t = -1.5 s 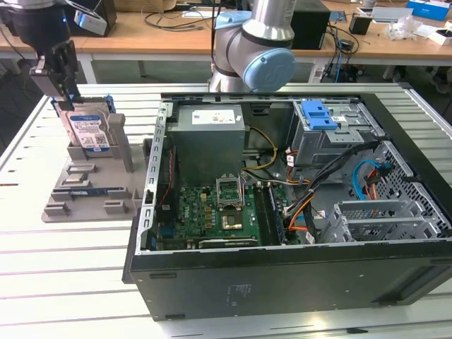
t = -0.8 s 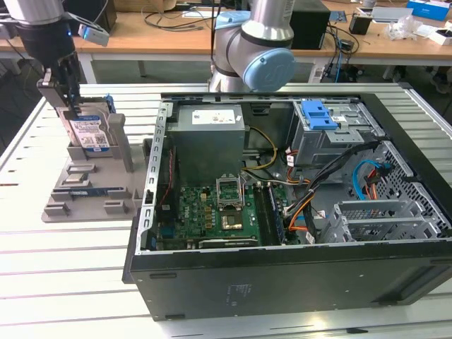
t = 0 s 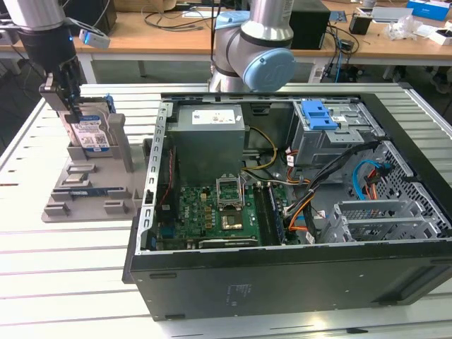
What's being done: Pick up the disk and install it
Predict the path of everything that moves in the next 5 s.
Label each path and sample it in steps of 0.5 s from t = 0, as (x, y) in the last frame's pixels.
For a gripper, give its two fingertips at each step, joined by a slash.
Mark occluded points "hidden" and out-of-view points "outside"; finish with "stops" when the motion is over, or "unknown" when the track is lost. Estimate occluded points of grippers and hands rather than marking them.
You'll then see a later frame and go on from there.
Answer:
hard disk in blue caddy: (88, 127) (87, 125) (86, 123) (85, 121) (85, 119) (83, 115) (82, 111) (81, 107) (79, 102) (78, 98) (77, 94)
gripper: (79, 111)/(74, 123) (79, 112)/(74, 123) (78, 114)/(75, 122) (78, 114)/(75, 122) (76, 107)/(72, 114) (73, 99)/(69, 107) (71, 94)/(67, 102) (70, 90)/(66, 98) (68, 85)/(64, 93) (66, 81)/(63, 88) (65, 76)/(61, 83)

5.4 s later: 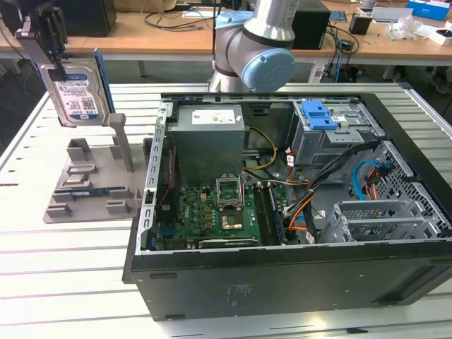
hard disk in blue caddy: (76, 90) (75, 85) (74, 80) (72, 76) (71, 70) (69, 65) (67, 60) (65, 51) (62, 42) (60, 34) (57, 25)
gripper: (64, 73)/(60, 81) (62, 68)/(58, 75) (60, 62)/(56, 70) (59, 58)/(54, 65) (57, 53)/(52, 60) (54, 46)/(50, 53) (52, 41)/(48, 48) (50, 34)/(45, 41) (47, 26)/(42, 32) (40, 7)/(34, 13) outside/(30, 1)

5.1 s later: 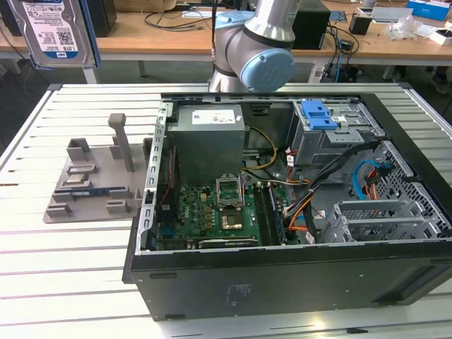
hard disk in blue caddy: (56, 23) (59, 23) (65, 23) (74, 23) (85, 23) (96, 23) (106, 23) (117, 23) (128, 23) (137, 23) (142, 23)
gripper: outside/(30, 1) outside/(31, 1) outside/(40, 1) outside/(50, 1) outside/(63, 2) outside/(74, 2) outside/(86, 2) outside/(101, 2) outside/(113, 3) outside/(122, 3) outside/(129, 3)

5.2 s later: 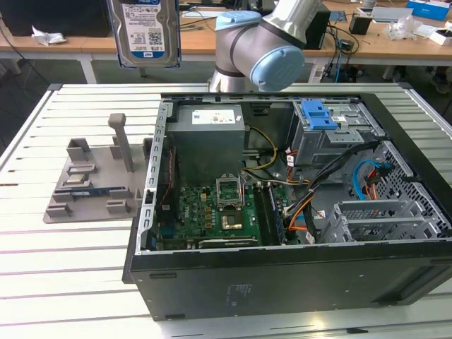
hard disk in blue caddy: (145, 23) (151, 23) (160, 23) (169, 23) (180, 23) (191, 23) (197, 23) (202, 24) (203, 27) (204, 30) (204, 33)
gripper: outside/(132, 3) outside/(138, 3) outside/(145, 3) outside/(155, 3) outside/(168, 4) outside/(181, 4) outside/(190, 4) (192, 1)/(193, 7) (193, 4)/(194, 9) (194, 6)/(195, 12) (194, 9)/(195, 15)

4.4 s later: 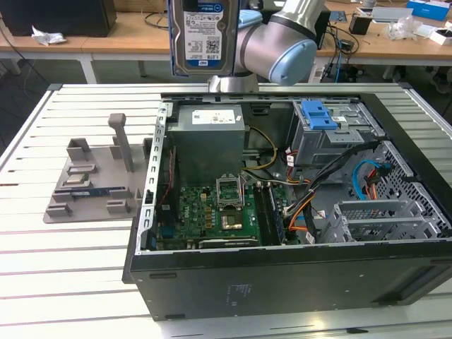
hard disk in blue caddy: (204, 30) (204, 33) (205, 36) (205, 39) (205, 41) (206, 44) (206, 46) (206, 49) (206, 53) (206, 57) (206, 63)
gripper: (194, 6)/(195, 12) (194, 8)/(195, 14) (194, 11)/(195, 17) (194, 14)/(195, 20) (194, 16)/(195, 23) (194, 18)/(195, 25) (195, 21)/(196, 28) (195, 23)/(196, 31) (195, 26)/(196, 34) (195, 30)/(196, 38) (195, 38)/(196, 47)

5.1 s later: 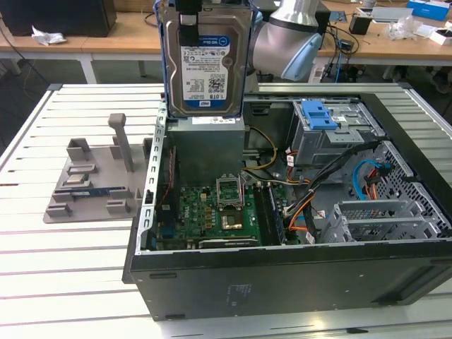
hard disk in blue caddy: (206, 64) (206, 69) (207, 77) (208, 85) (211, 96) (214, 106) (217, 116) (240, 119) (267, 119) (296, 120) (326, 120)
gripper: (195, 39)/(197, 48) (195, 45)/(197, 54) (196, 50)/(197, 60) (197, 61)/(198, 72) (198, 75)/(200, 89) (202, 91)/(204, 107) (206, 92)/(208, 109) (227, 94)/(231, 112) (245, 95)/(250, 112) (282, 95)/(289, 112) (310, 95)/(320, 112)

